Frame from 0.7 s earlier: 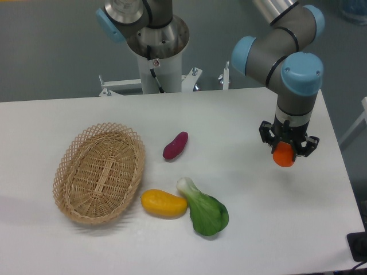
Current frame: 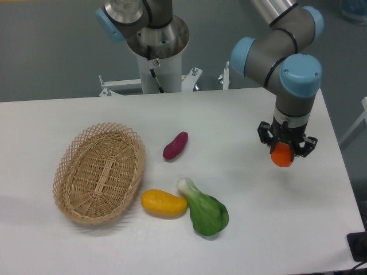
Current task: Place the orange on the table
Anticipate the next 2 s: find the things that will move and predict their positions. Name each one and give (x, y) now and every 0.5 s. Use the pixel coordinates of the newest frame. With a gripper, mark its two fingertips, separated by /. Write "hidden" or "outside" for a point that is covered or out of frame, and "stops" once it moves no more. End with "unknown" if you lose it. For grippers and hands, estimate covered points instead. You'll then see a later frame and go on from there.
orange: (283, 154) (265, 159) (243, 166) (227, 169) (208, 163)
gripper: (286, 157)/(279, 155) (267, 161)/(260, 159) (245, 170)/(239, 168) (242, 174)/(215, 162) (262, 163)/(232, 152)

